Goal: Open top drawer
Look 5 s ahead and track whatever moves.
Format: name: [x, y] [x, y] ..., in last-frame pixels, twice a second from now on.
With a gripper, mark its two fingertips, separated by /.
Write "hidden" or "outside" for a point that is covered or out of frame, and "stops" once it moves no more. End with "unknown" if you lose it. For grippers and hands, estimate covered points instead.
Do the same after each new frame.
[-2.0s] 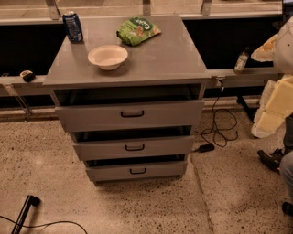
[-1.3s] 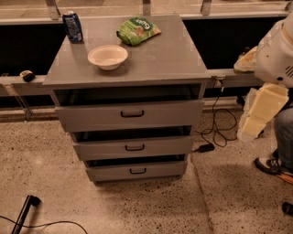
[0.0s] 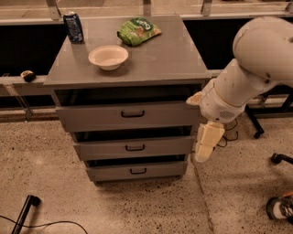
robot gripper: [187, 101]/[200, 160] [179, 93]/[183, 148] [179, 94]/[180, 148] [179, 96]/[184, 148] [175, 100]/[190, 147] [176, 98]/[192, 142] [177, 94]/[191, 135] [178, 95]/[190, 135] [177, 97]/[187, 136] [174, 99]/[183, 139] [171, 101]/[179, 141]

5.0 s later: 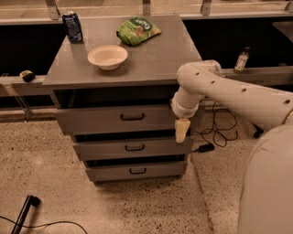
gray top drawer: [130, 113] [130, 115] [130, 116] [130, 117] [130, 120] [130, 122] [130, 127] [131, 130] [131, 128] [130, 122] [130, 119]
robot gripper: [171, 101]/[179, 141] [171, 103]/[179, 141] [172, 106]/[179, 135] [174, 112]/[179, 132] [175, 117]/[181, 137] [175, 120]/[182, 146] [175, 128]/[183, 153] [169, 124]/[177, 145] [167, 121]/[173, 132] [168, 117]/[171, 121] [167, 116]/[170, 119]

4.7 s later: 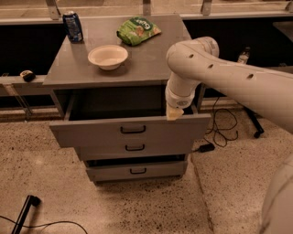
gray top drawer: [130, 120] [130, 119] [130, 119] [130, 119] [130, 119] [130, 120] [130, 121] [130, 122] [130, 124] stops
robot gripper: [168, 116]/[170, 119] [167, 116]/[170, 119] [167, 112]/[170, 115] [167, 108]/[170, 111] [167, 106]/[170, 109] [168, 113]/[170, 116] [167, 116]/[170, 119] [166, 118]/[169, 121] [165, 120]/[168, 123] [165, 121]/[168, 124] [164, 124]/[166, 127]

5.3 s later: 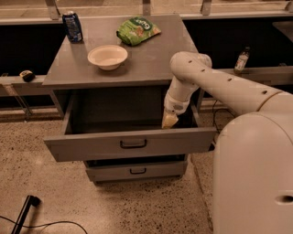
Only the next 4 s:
gray top drawer: [130, 128] [131, 130] [131, 133] [131, 136] stops
robot gripper: [163, 127]/[165, 129] [160, 132]/[163, 134] [159, 136]/[162, 138] [159, 138]/[162, 140] [160, 139]/[163, 142] [160, 137]/[163, 140] [160, 135]/[163, 138] [160, 133]/[164, 141] [160, 126]/[166, 149]

